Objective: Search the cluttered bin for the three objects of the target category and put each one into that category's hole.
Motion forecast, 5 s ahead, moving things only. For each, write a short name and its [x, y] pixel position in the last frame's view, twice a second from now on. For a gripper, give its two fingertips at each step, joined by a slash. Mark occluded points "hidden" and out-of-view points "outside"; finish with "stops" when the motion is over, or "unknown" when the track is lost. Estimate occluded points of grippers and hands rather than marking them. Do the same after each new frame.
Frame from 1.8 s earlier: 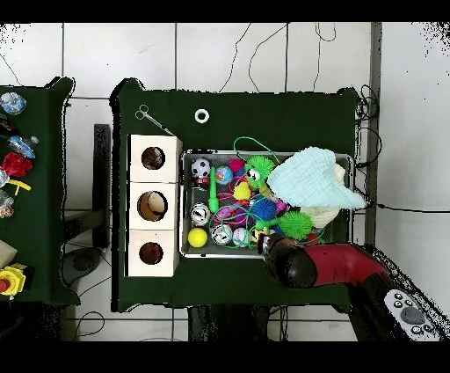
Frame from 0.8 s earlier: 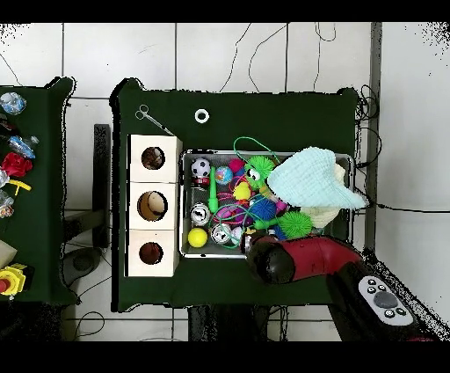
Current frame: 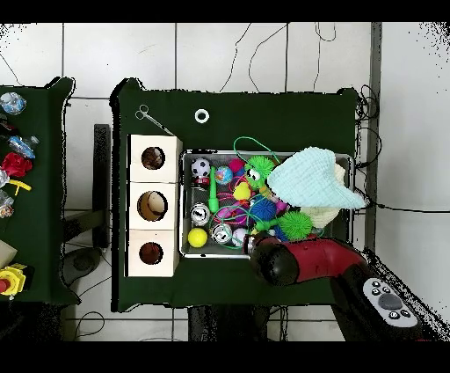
small yellow toy duck: [256, 234] [259, 233] [243, 223] [224, 197] [213, 158] [196, 168] [185, 198] [173, 218] [167, 234] [171, 243] [167, 241]
gripper: [259, 236]/[259, 236] [265, 234]/[265, 234] [255, 231]/[255, 231] [229, 190]/[229, 190] [216, 150]/[216, 150] [198, 165]/[198, 165] [185, 198]/[185, 198] [177, 215]/[177, 215] [166, 233]/[166, 233] [172, 243]/[172, 243] [167, 241]/[167, 241]

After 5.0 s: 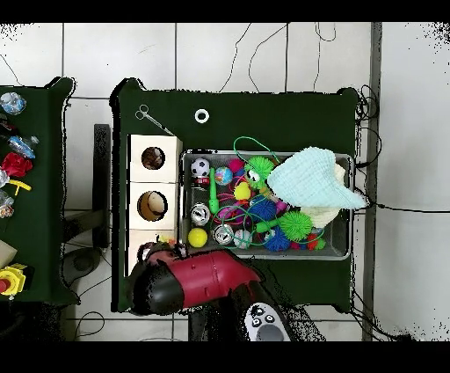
small yellow toy duck: [167, 241] [150, 243] [150, 242] [153, 248] [152, 248] [150, 250] [149, 250] [151, 248] [154, 250] [155, 253] [155, 254]
gripper: [166, 242]/[166, 242] [151, 243]/[151, 243] [149, 243]/[149, 243] [156, 249]/[156, 249] [152, 247]/[152, 247] [150, 251]/[150, 251] [150, 252]/[151, 252] [157, 248]/[157, 248] [152, 251]/[167, 253] [148, 256]/[163, 257] [160, 255]/[175, 257]

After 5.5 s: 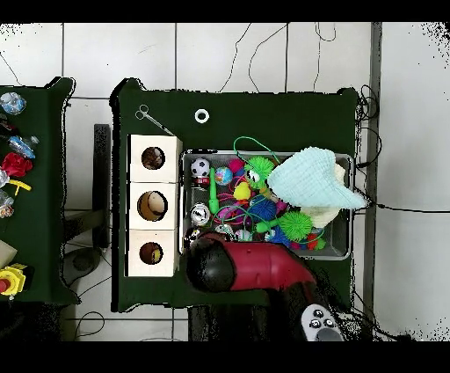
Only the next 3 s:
gripper: [200, 232]/[214, 235] [234, 199]/[249, 203] [253, 186]/[268, 191] [259, 180]/[274, 185] [255, 179]/[270, 183] [248, 174]/[263, 178] [224, 183]/[238, 185]

